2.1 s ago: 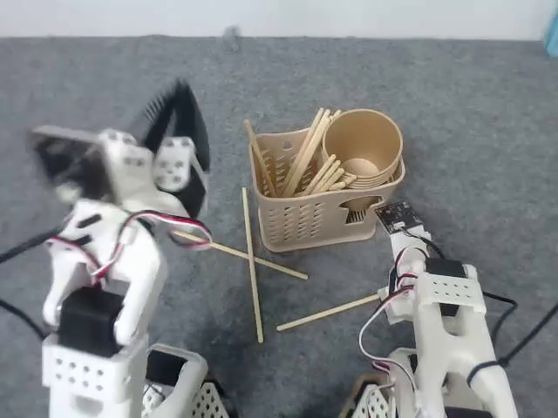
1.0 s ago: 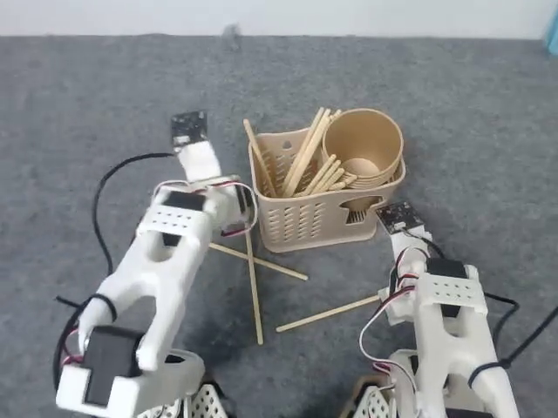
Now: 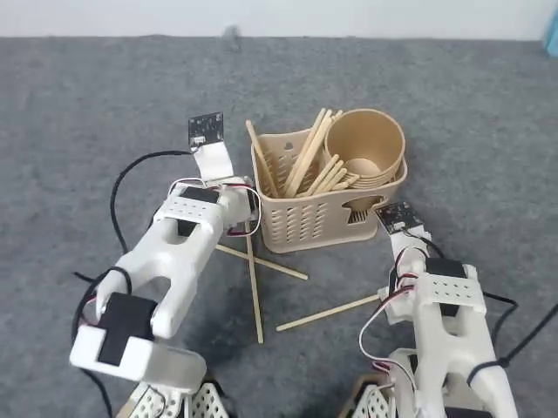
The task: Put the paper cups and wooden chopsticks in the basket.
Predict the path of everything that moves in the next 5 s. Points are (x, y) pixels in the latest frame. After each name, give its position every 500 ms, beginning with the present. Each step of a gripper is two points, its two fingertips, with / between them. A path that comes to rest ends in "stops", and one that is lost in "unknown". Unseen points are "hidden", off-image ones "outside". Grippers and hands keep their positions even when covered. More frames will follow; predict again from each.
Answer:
wooden chopstick: (252, 265) (248, 266) (239, 254) (179, 184) (148, 106) (181, 102) (225, 140) (269, 177) stops
left gripper: (225, 206)/(248, 203) (230, 207)/(242, 206) (224, 187)/(232, 186) (160, 130)/(171, 126) (109, 64)/(127, 60) (116, 52)/(139, 47) (141, 71)/(166, 64) (166, 90)/(194, 82) (111, 177)/(134, 165) (139, 211)/(160, 193) (152, 228)/(169, 209)

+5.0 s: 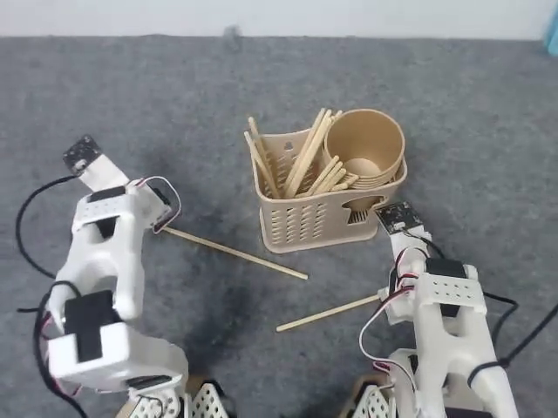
wooden chopstick: (234, 253) (234, 253) (235, 253) (227, 256) (187, 221) (183, 136) (232, 114) (263, 137) (294, 159) (300, 164) (300, 164)
left gripper: (152, 228)/(169, 209) (156, 236)/(170, 221) (166, 238)/(173, 228) (173, 232)/(179, 225) (141, 165)/(148, 160) (133, 75)/(143, 70) (167, 61)/(185, 56) (149, 94)/(178, 89) (130, 127)/(171, 121) (88, 205)/(120, 189) (87, 239)/(120, 225)
right gripper: (403, 294)/(417, 282) (403, 294)/(417, 282) (403, 294)/(418, 281) (403, 294)/(418, 281) (403, 294)/(419, 280) (403, 294)/(419, 280) (403, 294)/(419, 280) (403, 294)/(419, 280) (403, 294)/(419, 280) (405, 297)/(421, 278) (400, 314)/(403, 287)

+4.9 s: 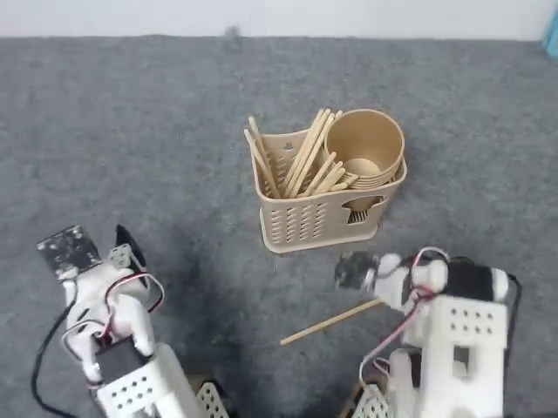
wooden chopstick: (354, 311) (354, 311) (354, 311) hidden hidden (342, 320) (304, 282) (284, 190) (297, 142) (303, 152) (296, 157)
left gripper: (87, 239)/(119, 226) (88, 239)/(120, 225) (88, 239)/(120, 225) (88, 239)/(120, 225) (88, 239)/(120, 225) (88, 239)/(120, 225) (93, 239)/(119, 228) (111, 240)/(126, 234) (132, 243)/(142, 240) (151, 248)/(160, 247) (164, 252)/(173, 252)
right gripper: (412, 307)/(418, 280) (367, 333)/(361, 306) (329, 339)/(328, 313) (311, 339)/(311, 319) (300, 337)/(301, 325) (290, 322)/(291, 315) (253, 257)/(259, 250) (251, 147)/(263, 140) (283, 94)/(297, 87) (299, 96)/(316, 91) (313, 102)/(343, 94)

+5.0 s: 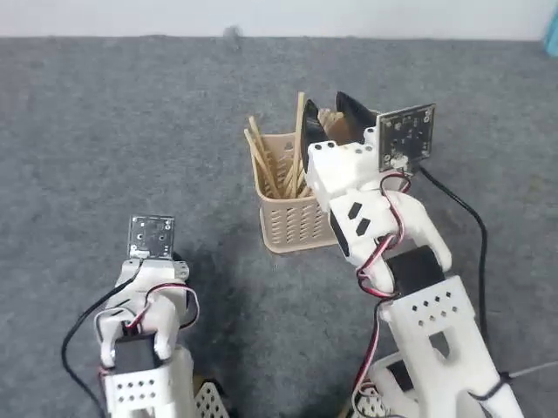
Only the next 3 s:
right gripper: (310, 99)/(339, 91) (366, 146)/(390, 141) (416, 210)/(423, 208) (415, 250)/(422, 250) (415, 264)/(422, 264) stops

